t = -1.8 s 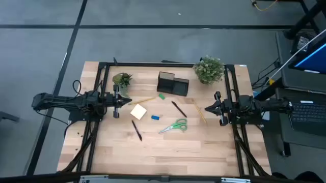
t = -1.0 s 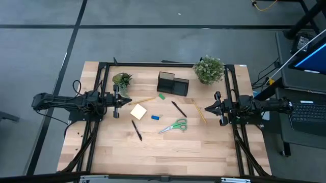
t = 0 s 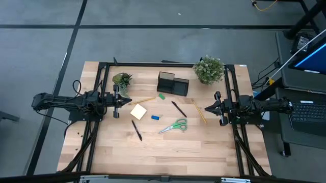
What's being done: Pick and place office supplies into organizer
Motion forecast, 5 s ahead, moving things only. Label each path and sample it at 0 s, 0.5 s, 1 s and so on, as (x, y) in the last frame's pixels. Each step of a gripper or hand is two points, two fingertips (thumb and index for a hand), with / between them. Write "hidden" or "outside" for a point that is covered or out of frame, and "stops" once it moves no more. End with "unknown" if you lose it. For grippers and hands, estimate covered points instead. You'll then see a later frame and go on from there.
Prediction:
robot's left gripper: (132, 100)/(132, 100) (132, 100)/(132, 100) (132, 100)/(132, 100) (132, 100)/(132, 100) (132, 100)/(132, 100) (132, 100)/(132, 100) (132, 100)/(132, 100) (132, 101)/(132, 101) (132, 98)/(132, 98) (138, 107)/(138, 107) (139, 108)/(139, 108)
robot's right gripper: (205, 110)/(205, 109) (205, 110)/(205, 109) (205, 110)/(205, 109) (205, 110)/(205, 109) (205, 110)/(205, 109) (205, 110)/(205, 109) (206, 108)/(206, 108) (206, 107)/(206, 107) (207, 103)/(207, 103) (195, 110)/(195, 110) (191, 119)/(191, 118)

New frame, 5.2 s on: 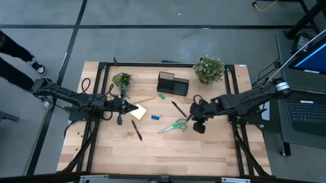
green-handled scissors: (175, 126) (175, 126) (175, 126) (175, 126) (175, 126) (177, 125) (178, 124) (175, 120) (175, 101) (173, 79) (173, 68)
robot's right gripper: (192, 120)/(192, 120) (189, 125)/(189, 124) (186, 127)/(189, 123) (185, 128)/(188, 124) (186, 127)/(189, 123) (188, 124)/(189, 124) (188, 121)/(189, 120) (186, 115)/(187, 114) (184, 97)/(184, 96) (181, 74)/(181, 73) (182, 59)/(182, 59)

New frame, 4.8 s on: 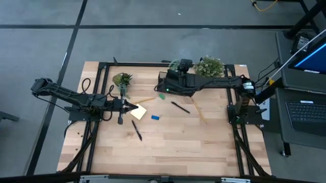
robot's right gripper: (181, 64)/(181, 63) (183, 58)/(183, 57) (183, 60)/(183, 59) (182, 60)/(182, 59) (179, 64)/(179, 63) (177, 65)/(178, 65) (177, 67)/(177, 67) (178, 66)/(178, 65) (177, 68)/(178, 68) (176, 70)/(177, 68) (175, 71)/(176, 68)

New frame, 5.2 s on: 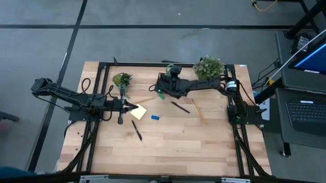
robot's left gripper: (139, 107)/(139, 107) (139, 107)/(139, 107) (139, 107)/(139, 108) (138, 109)/(138, 109) (138, 109)/(138, 109) (140, 100)/(140, 100) (145, 102)/(145, 102) (145, 99)/(145, 100) (138, 98)/(139, 100) (132, 99)/(133, 102) (132, 100)/(132, 103)
robot's right gripper: (174, 70)/(175, 67) (172, 70)/(173, 65) (167, 66)/(167, 65) (172, 83)/(172, 83) (179, 96)/(179, 96) (180, 93)/(180, 93) (182, 94)/(182, 93) (181, 94)/(181, 94) (181, 92)/(181, 92) (182, 88)/(182, 88) (182, 87)/(182, 87)

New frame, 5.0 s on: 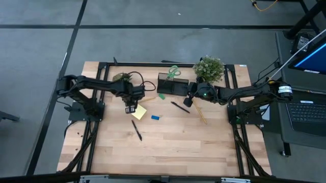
passerby's hand: outside (46, 86)/(51, 89) (83, 45)/(87, 48) (132, 31)/(134, 35) (179, 24)/(178, 29) (207, 26)/(208, 30) outside outside outside outside outside
robot's left gripper: (132, 100)/(132, 103) (140, 96)/(140, 99) (140, 100)/(140, 103) (141, 101)/(141, 104) (142, 101)/(142, 103) (141, 101)/(141, 103) (141, 102)/(141, 103) (141, 102)/(141, 103) (141, 101)/(141, 102) (140, 95)/(140, 95) (144, 79)/(144, 79)

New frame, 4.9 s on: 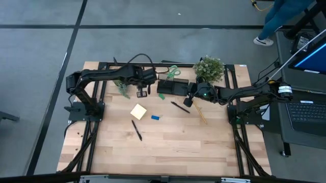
yellow pencil: hidden hidden hidden hidden (155, 69) (155, 70) (156, 71) (158, 74) stops
robot's left gripper: (144, 82)/(144, 82) (143, 74)/(143, 75) (148, 68)/(148, 69) (151, 66)/(150, 66) (155, 69)/(154, 69) (155, 71)/(154, 71) (155, 71)/(155, 71) (157, 71)/(155, 73) (158, 68)/(156, 70) (159, 71)/(156, 72) (157, 70)/(156, 71)

